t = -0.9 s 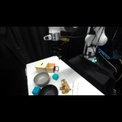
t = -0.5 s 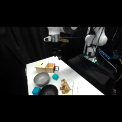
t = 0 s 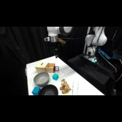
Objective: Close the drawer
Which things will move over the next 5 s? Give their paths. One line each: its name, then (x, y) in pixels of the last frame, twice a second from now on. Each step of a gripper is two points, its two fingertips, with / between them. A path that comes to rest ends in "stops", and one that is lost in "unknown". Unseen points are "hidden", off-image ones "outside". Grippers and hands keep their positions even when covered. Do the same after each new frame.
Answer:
wooden drawer with red front and black handle: (51, 68) (51, 68) (51, 68) (51, 68) (51, 68) (51, 68) (51, 68) (50, 68) (50, 68) (48, 68) (46, 68)
black robot gripper: (56, 57)/(57, 58) (57, 59)/(57, 60) (57, 61)/(57, 62) (57, 63)/(57, 63) (57, 64)/(57, 65) (57, 66)/(57, 67) (56, 68)/(56, 69) (55, 69)/(55, 70) (54, 69)/(54, 70) (52, 69)/(53, 70) (50, 69)/(50, 69)

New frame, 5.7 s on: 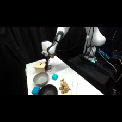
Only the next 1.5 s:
black robot gripper: (46, 68)/(47, 69) (48, 63)/(48, 64) (48, 55)/(48, 56) (47, 50)/(48, 51)

